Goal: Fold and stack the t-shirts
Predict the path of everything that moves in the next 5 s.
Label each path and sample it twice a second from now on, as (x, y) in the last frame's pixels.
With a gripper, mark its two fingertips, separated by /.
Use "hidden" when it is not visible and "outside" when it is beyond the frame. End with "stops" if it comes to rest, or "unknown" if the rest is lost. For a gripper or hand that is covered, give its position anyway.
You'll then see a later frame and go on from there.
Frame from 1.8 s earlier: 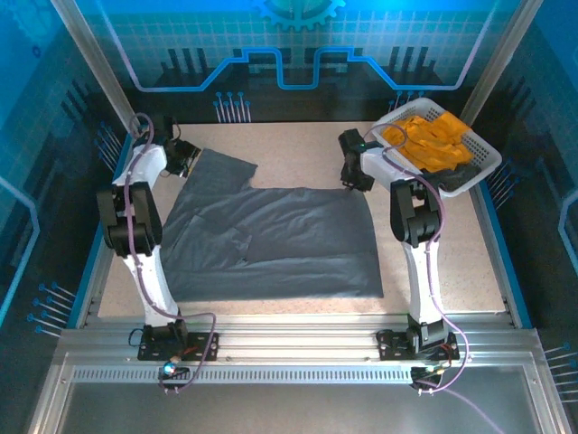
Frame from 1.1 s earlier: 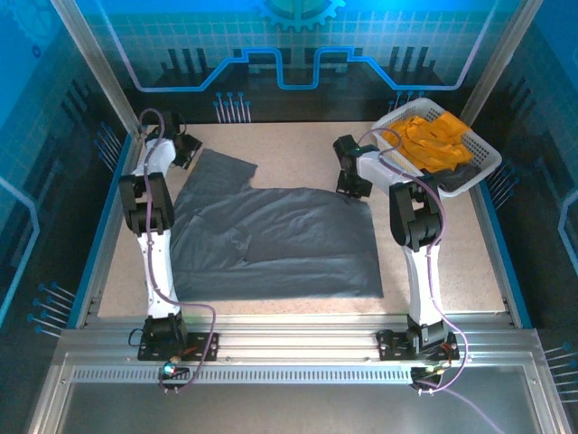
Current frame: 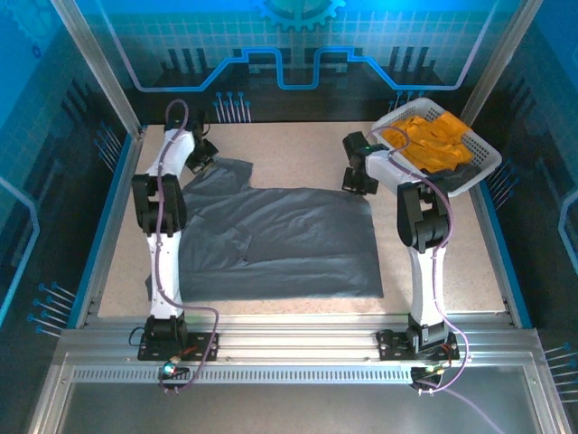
dark gray t-shirt: (262, 238) (264, 245) (266, 252) (266, 258) (266, 259) (266, 259) (266, 259) (266, 259) (269, 257) (271, 251) (272, 243)
robot's left gripper: (205, 166)/(206, 166) (195, 172)/(195, 172) (172, 228)/(172, 228) (164, 262)/(164, 262) (166, 272)/(167, 272) (162, 279)/(171, 267) (164, 233)/(175, 218) (162, 225)/(172, 212) (171, 224)/(171, 224) (177, 206)/(177, 206) (181, 201)/(191, 189)
robot's right gripper: (358, 191)/(358, 191) (357, 173)/(357, 173) (366, 206)/(367, 206) (365, 222)/(366, 222) (368, 230)/(370, 231) (373, 238)/(380, 240) (367, 220)/(376, 223) (364, 220)/(372, 222) (373, 222)/(374, 222) (377, 201)/(377, 201) (380, 209)/(392, 214)

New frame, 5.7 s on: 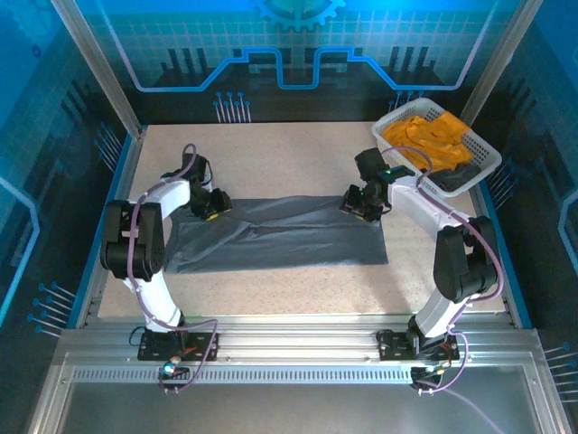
robot's left gripper: (217, 214)/(228, 209) (223, 216)/(226, 215) (225, 216)/(225, 216) (240, 246)/(240, 246) (247, 263)/(249, 261) (224, 261)/(230, 251) (180, 259)/(184, 253) (187, 257)/(188, 256) stops
robot's right gripper: (345, 210)/(357, 215) (345, 209)/(357, 214) (345, 209)/(357, 214) (347, 210)/(358, 215) (350, 216)/(361, 221) (348, 217)/(359, 222) (316, 217)/(329, 221) stops

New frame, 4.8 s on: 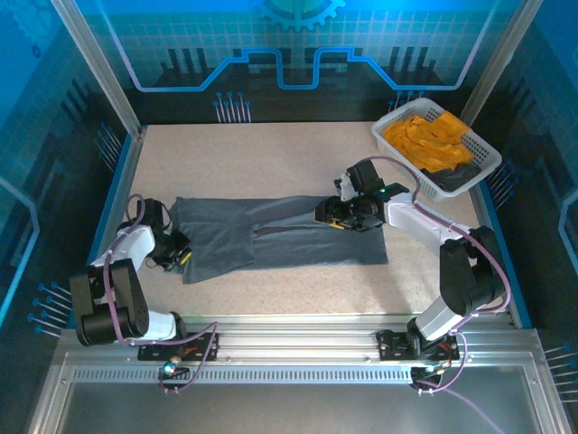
dark gray t-shirt: (274, 233) (274, 233) (274, 232) (274, 232) (278, 228) (293, 219) (310, 221) (311, 217) (311, 217) (310, 217) (304, 222)
robot's left gripper: (186, 257)/(187, 255) (180, 249)/(180, 249) (174, 236)/(174, 236) (159, 237)/(169, 228) (209, 250)/(214, 244) (236, 191)/(243, 184) (284, 161)/(291, 152) (267, 163)/(279, 150) (266, 295)/(281, 285) (283, 301)/(291, 296) (269, 308)/(269, 308)
robot's right gripper: (316, 219)/(329, 223) (316, 219)/(329, 224) (316, 218)/(330, 222) (337, 214)/(349, 219) (353, 212)/(362, 213) (352, 250)/(365, 250) (325, 268)/(337, 272) (348, 242)/(363, 250) (352, 276)/(368, 277) (356, 282)/(365, 282) (347, 291)/(348, 291)

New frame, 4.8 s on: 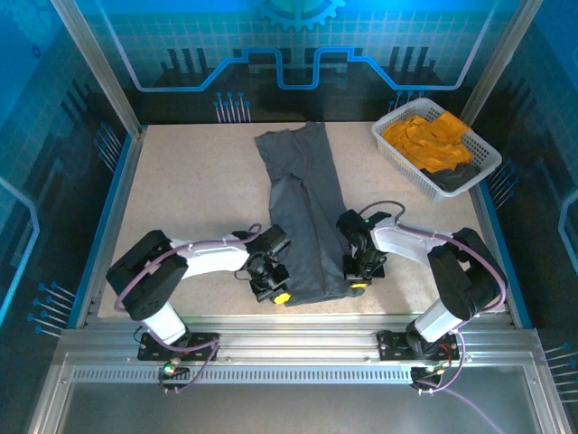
dark gray t-shirt: (310, 217) (294, 231) (295, 213) (294, 198) (294, 197) (294, 196) (294, 196) (291, 205) (288, 219) (287, 204) (287, 201)
robot's left gripper: (284, 301)/(285, 300) (258, 317)/(258, 316) (263, 265)/(263, 265) (260, 212)/(260, 212) (255, 203)/(265, 189) (252, 258)/(261, 245) (264, 247)/(265, 247) (257, 258)/(257, 257) (247, 255)/(247, 255) (249, 182)/(249, 182) (243, 180)/(249, 166)
robot's right gripper: (356, 285)/(357, 285) (334, 298)/(334, 298) (337, 274)/(338, 274) (327, 217)/(327, 217) (319, 193)/(335, 198) (332, 240)/(349, 247) (328, 241)/(332, 242) (329, 251)/(329, 251) (331, 251)/(331, 251) (320, 180)/(321, 181) (323, 175)/(339, 186)

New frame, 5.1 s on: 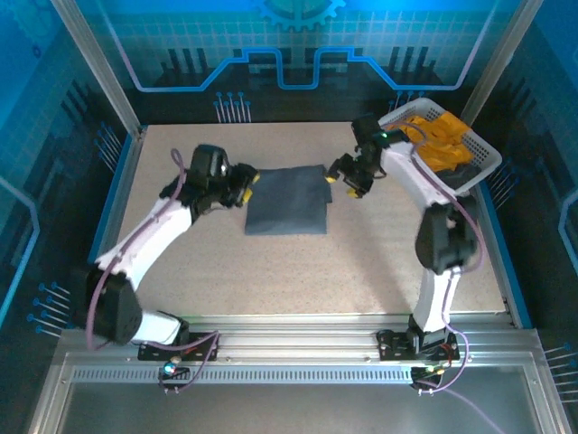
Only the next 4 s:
dark gray t-shirt: (287, 201) (287, 199) (273, 191) (210, 162) (185, 146) stops
robot's left gripper: (250, 191)/(257, 178) (291, 243)/(297, 222) (292, 214)/(292, 213) (212, 180)/(212, 179) (189, 165)/(190, 164) (182, 162)/(192, 135) (166, 215)/(190, 189) (173, 240)/(204, 233) (175, 211)/(204, 205)
robot's right gripper: (330, 182)/(346, 193) (342, 220)/(358, 231) (346, 223)/(362, 235) (343, 223)/(359, 234) (328, 210)/(343, 220) (326, 169)/(347, 183) (356, 167)/(384, 180) (383, 224)/(416, 224) (378, 208)/(409, 206)

